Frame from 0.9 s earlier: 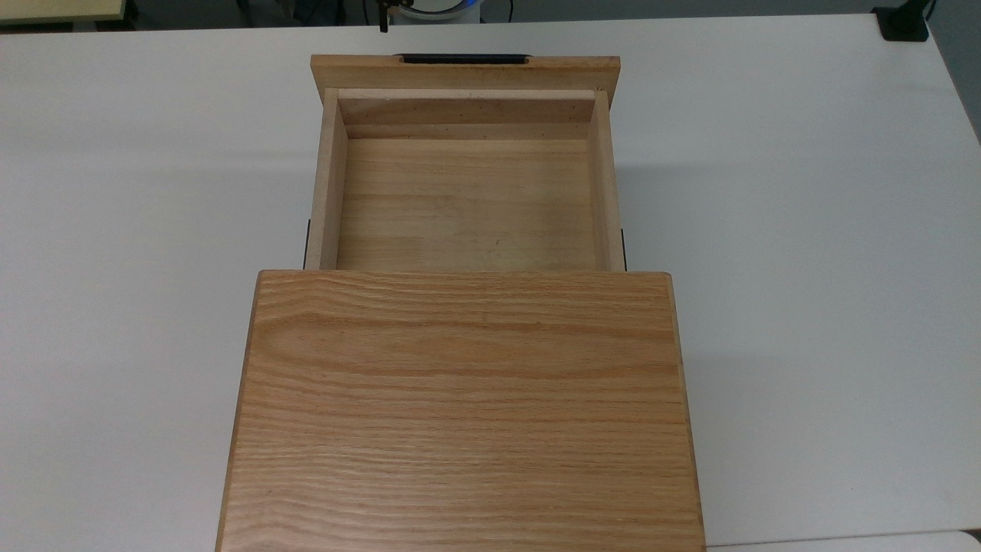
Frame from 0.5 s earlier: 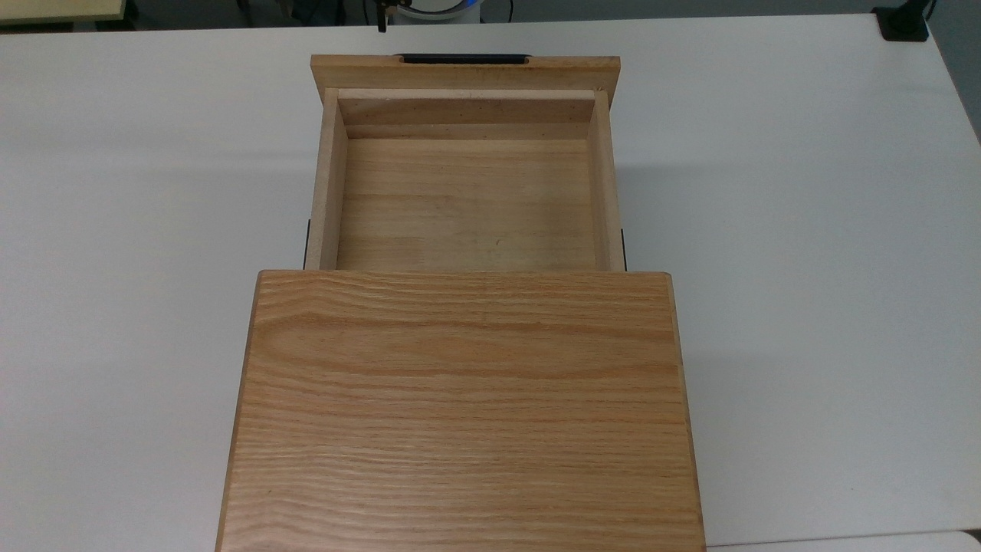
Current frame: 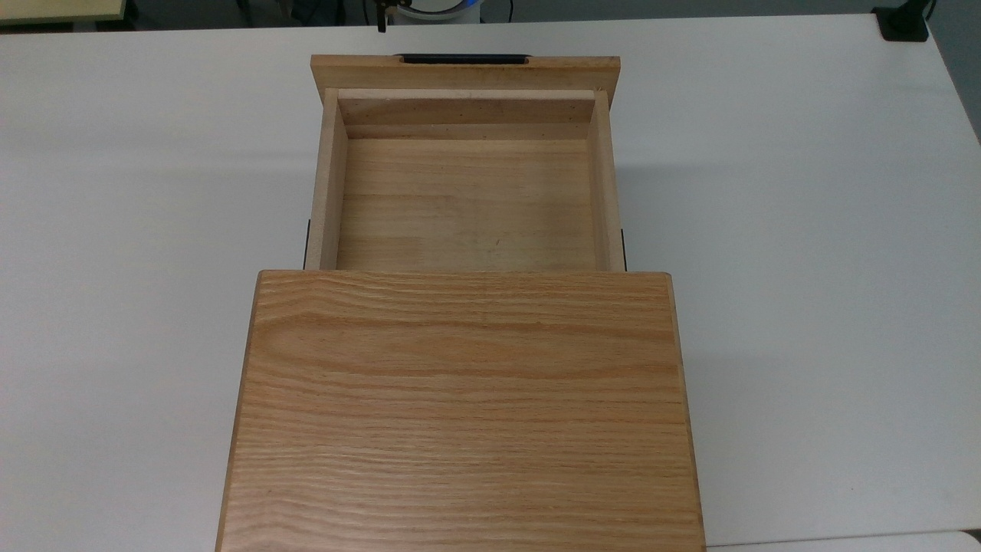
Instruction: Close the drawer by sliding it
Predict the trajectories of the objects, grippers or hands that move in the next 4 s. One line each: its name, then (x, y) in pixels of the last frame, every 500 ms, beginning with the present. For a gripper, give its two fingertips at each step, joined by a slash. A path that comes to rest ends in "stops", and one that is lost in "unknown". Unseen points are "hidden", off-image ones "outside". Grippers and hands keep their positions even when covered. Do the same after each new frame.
wooden drawer with black handle: (464, 186) (464, 186) (464, 188) (464, 216) (464, 286) (463, 363) (459, 403) (457, 410) (457, 411)
gripper: (294, 14)/(380, 27) (356, 3)/(413, 8) (447, 25)/(456, 24) (473, 84)/(481, 84) (472, 147)/(481, 147) (467, 227)/(476, 227) (452, 272)/(462, 272) (406, 216)/(426, 218) (338, 56)/(425, 62)

